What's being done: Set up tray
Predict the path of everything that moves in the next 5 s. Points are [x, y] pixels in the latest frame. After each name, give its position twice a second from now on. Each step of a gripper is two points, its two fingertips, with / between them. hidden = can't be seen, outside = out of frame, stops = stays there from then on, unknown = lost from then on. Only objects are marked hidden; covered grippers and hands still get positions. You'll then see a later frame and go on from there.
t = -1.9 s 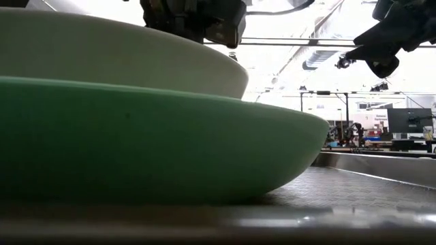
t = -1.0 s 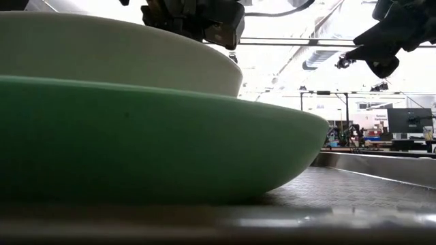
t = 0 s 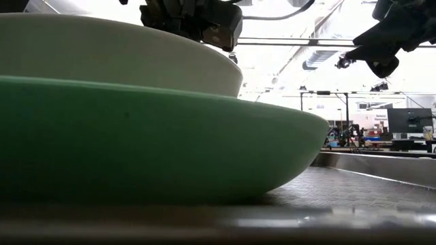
robot's left gripper: [163, 100]/[160, 96] [168, 79]/[166, 74] [189, 25]/[187, 20] outside outside outside outside outside outside outside outside

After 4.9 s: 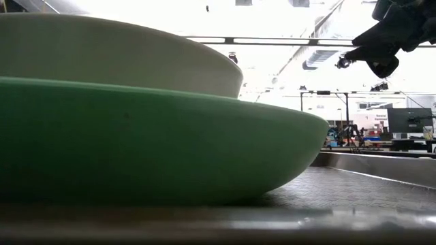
robot's left gripper: outside outside outside [105, 9]/[100, 4] [95, 21]/[90, 16] [92, 38]/[87, 34] [86, 45]/[81, 41] [81, 48]/[75, 44] [77, 48]/[71, 45] [73, 49]/[67, 46] [68, 59]/[63, 56]
robot's right gripper: [351, 45]/[347, 55] [351, 45]/[347, 55] [352, 44]/[347, 55] [352, 44]/[347, 55] [351, 45]/[347, 55] [351, 45]/[346, 55] [349, 46]/[345, 56] [349, 46]/[346, 56] [351, 34]/[348, 47] [351, 26]/[346, 41] [350, 23]/[345, 40]

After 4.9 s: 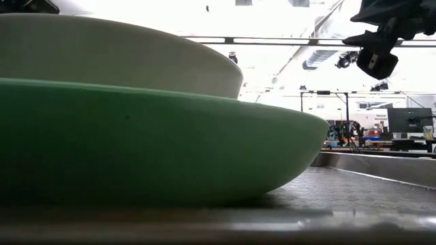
robot's left gripper: [69, 58]/[63, 55] [65, 65]/[59, 62] stops
robot's right gripper: [349, 22]/[344, 39] [357, 12]/[352, 32] outside/[401, 8] outside outside outside outside outside outside outside outside

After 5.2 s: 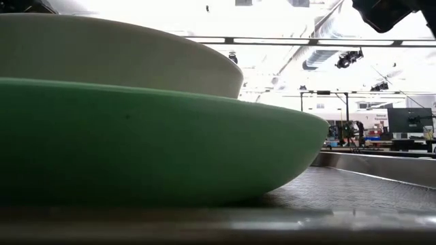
red cloth napkin: hidden hidden hidden hidden hidden hidden hidden [422, 146] [402, 133] [387, 122] [379, 128]
robot's right gripper: outside outside outside outside outside outside outside outside [422, 115]/[422, 115] [362, 92]/[362, 92] [339, 93]/[339, 93]

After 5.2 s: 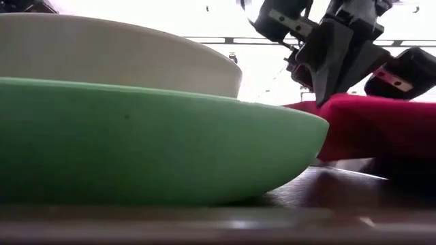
red cloth napkin: [376, 133] [376, 148] [376, 161] [374, 171] [373, 174] [372, 176] [370, 179] [370, 179] [369, 180] [367, 181] [365, 182]
robot's left gripper: [65, 64]/[59, 61] [65, 64]/[60, 60] [63, 63]/[57, 59] [60, 59]/[54, 55] [60, 58]/[54, 54] [59, 56]/[52, 52] [56, 52]/[49, 48] [57, 52]/[49, 48] [56, 52]/[48, 48] [55, 52]/[48, 48] [51, 50]/[43, 45]
robot's right gripper: [321, 103]/[321, 103] [300, 114]/[300, 114] [293, 125]/[293, 125] [304, 141]/[304, 141] [299, 146]/[299, 146] [294, 149]/[294, 149] [288, 146]/[288, 146] [288, 146]/[288, 146] [286, 145]/[287, 145] [273, 139]/[291, 147] [252, 115]/[268, 125]

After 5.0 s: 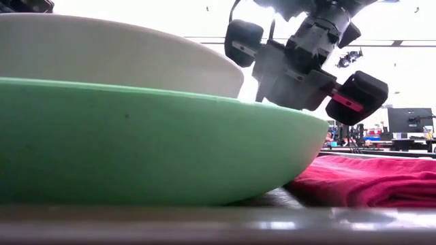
robot's right gripper: [252, 115]/[268, 125] [260, 102]/[275, 111] [274, 71]/[289, 79] [350, 74]/[364, 78] [360, 84]/[371, 86] [357, 92]/[367, 93] [360, 97]/[369, 98] [368, 116]/[377, 115] [369, 122]/[378, 120] [376, 120]/[384, 118] [382, 106]/[387, 105]

